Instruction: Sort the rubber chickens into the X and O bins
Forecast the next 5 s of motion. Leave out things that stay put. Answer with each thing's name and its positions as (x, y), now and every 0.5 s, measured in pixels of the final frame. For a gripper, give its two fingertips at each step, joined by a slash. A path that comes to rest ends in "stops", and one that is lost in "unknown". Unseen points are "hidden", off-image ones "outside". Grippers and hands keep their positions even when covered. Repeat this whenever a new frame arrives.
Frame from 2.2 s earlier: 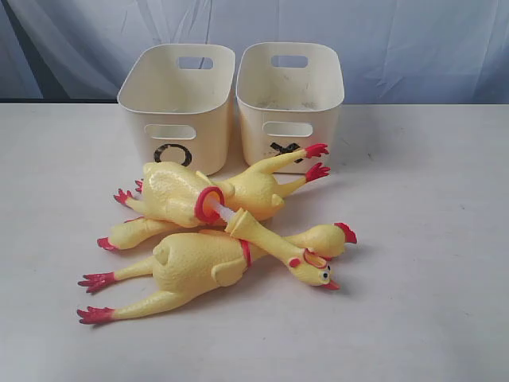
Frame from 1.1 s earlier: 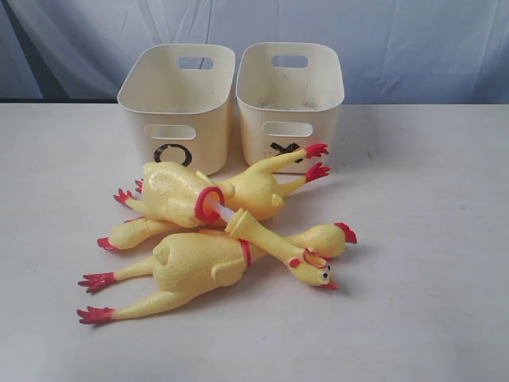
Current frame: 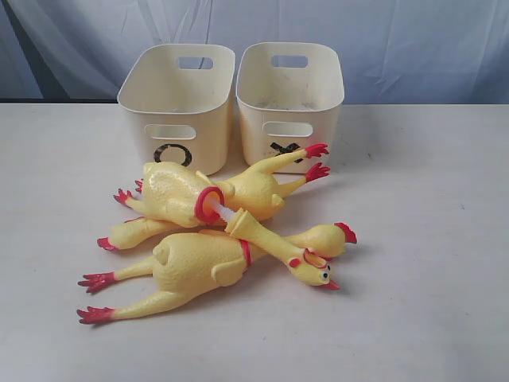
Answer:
rubber chicken head with white tube: (280, 250) (280, 250) (280, 250) (280, 250) (280, 250) (280, 250) (280, 250) (280, 250) (281, 245) (292, 185) (302, 140)
headless rubber chicken body: (176, 195) (176, 195) (176, 195) (176, 195) (176, 195) (176, 195) (176, 195) (176, 195) (176, 197) (174, 196) (182, 183)
robot's left gripper: outside outside outside (74, 179)/(99, 217) (210, 197)/(215, 249) (260, 212)/(260, 257) (279, 219)/(276, 267) (283, 226)/(278, 271) (282, 234)/(279, 256) (292, 183)/(293, 201) (290, 111)/(295, 126)

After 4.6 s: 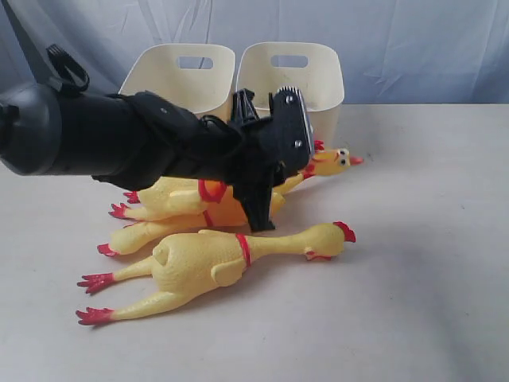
rubber chicken head with white tube: (294, 169) (304, 133) (315, 120) (326, 113) (337, 107) (320, 89) (305, 68) (302, 39) (306, 17) (305, 10) (305, 10)
headless rubber chicken body: (174, 196) (183, 180) (186, 181) (186, 185) (187, 190) stops
robot's left gripper: (289, 156)/(292, 172) (295, 115)/(300, 130) (304, 121)/(311, 134) (310, 109)/(319, 120) (334, 110)/(341, 121) (332, 79)/(340, 90) (305, 70)/(313, 80) (308, 22)/(318, 31) (308, 2)/(319, 7) outside outside

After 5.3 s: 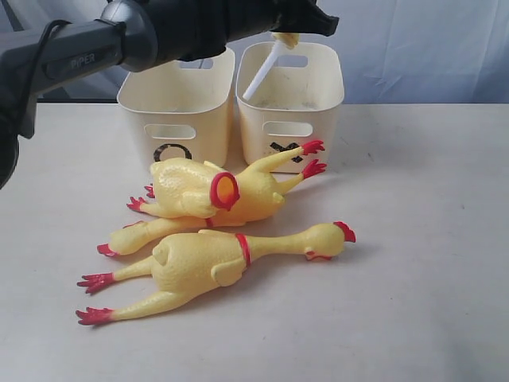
rubber chicken head with white tube: (305, 10) (309, 22) (327, 19) (331, 13) (333, 10) (327, 22) (322, 32) (320, 60) (310, 93) (303, 92) (303, 92)
robot's left gripper: outside (309, 11)/(319, 15) (328, 3)/(340, 7) (336, 1)/(347, 4) outside outside (321, 15)/(332, 15) (322, 30)/(332, 30) (316, 35)/(339, 35) (317, 29)/(340, 29) (388, 7)/(388, 7)

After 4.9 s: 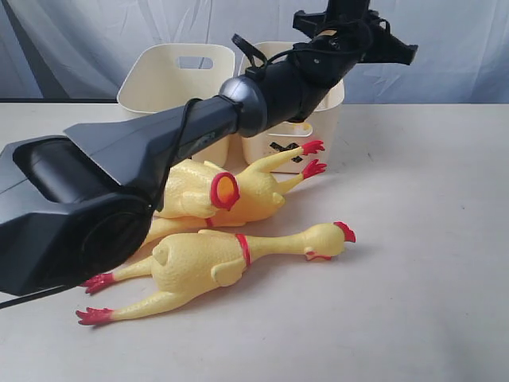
robot's left gripper: (375, 12)/(376, 12) outside outside (399, 2)/(400, 2) (316, 63)/(316, 63) (255, 150)/(255, 150) (267, 233)/(267, 233) (290, 213)/(295, 237) (302, 214)/(310, 247) (295, 226)/(302, 258) (289, 234)/(296, 263)

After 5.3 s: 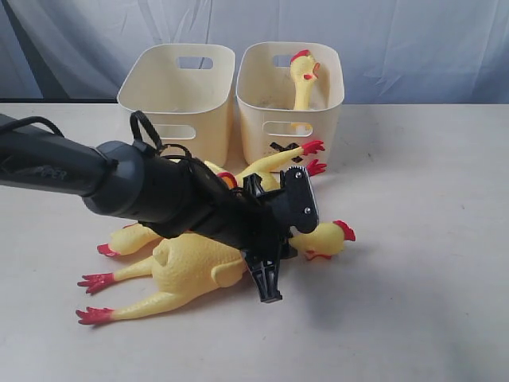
whole yellow rubber chicken: (208, 266) (210, 260) (173, 142) (136, 54) (94, 19) (85, 4) (106, 6) (129, 17) (147, 42) (174, 64) (183, 74)
robot's left gripper: (291, 239)/(294, 254) (305, 253)/(309, 266) (279, 130)/(284, 144) outside outside outside outside outside outside outside (169, 6)/(179, 4)

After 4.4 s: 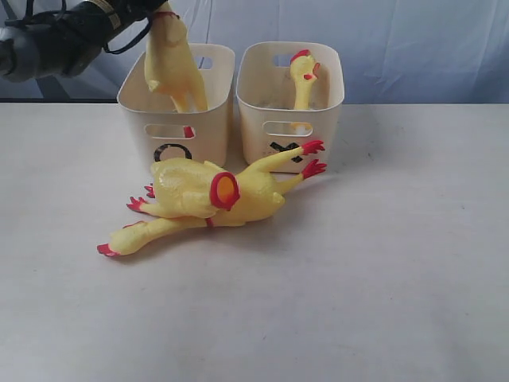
whole yellow rubber chicken: (173, 62) (181, 72) (188, 80) stops
robot's left gripper: outside (170, 1)/outside (165, 11)/(183, 8) outside outside (163, 20)/(163, 20) (103, 59)/(104, 59) (29, 101)/(29, 102) outside outside outside

